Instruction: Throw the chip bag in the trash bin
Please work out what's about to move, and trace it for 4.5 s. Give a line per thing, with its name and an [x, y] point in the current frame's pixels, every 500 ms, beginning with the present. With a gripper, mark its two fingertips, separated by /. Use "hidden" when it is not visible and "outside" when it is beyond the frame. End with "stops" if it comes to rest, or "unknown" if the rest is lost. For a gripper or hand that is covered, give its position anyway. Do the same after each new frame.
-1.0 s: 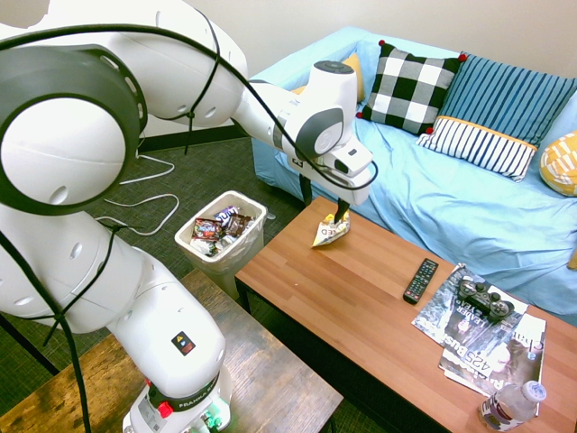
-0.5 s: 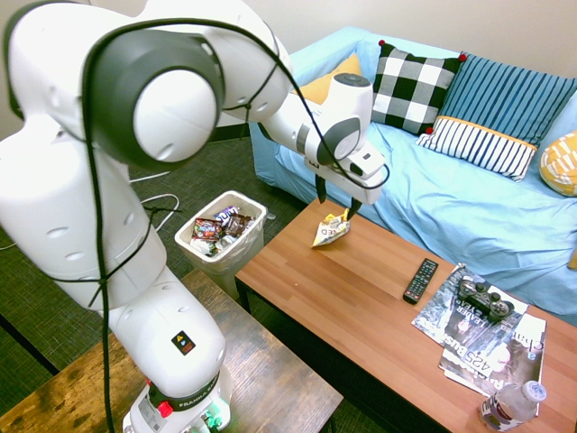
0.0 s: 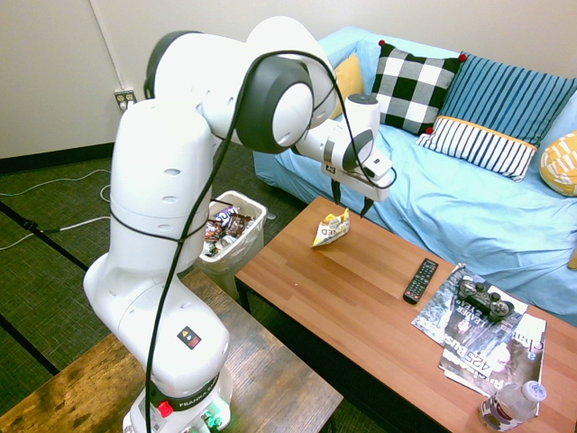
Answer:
yellow and white chip bag: [332, 229] [332, 229] [333, 229] [337, 228] [346, 223] [322, 195] [269, 188] [232, 191] stops
gripper: [361, 214]/[339, 201] [355, 227]/[335, 213] [349, 233]/[331, 219] [346, 232]/[330, 220] [352, 225]/[343, 217] [339, 189]/[336, 187] [263, 177]/[263, 177] [230, 186]/[230, 186] [227, 184]/[227, 184] [233, 183]/[225, 184]

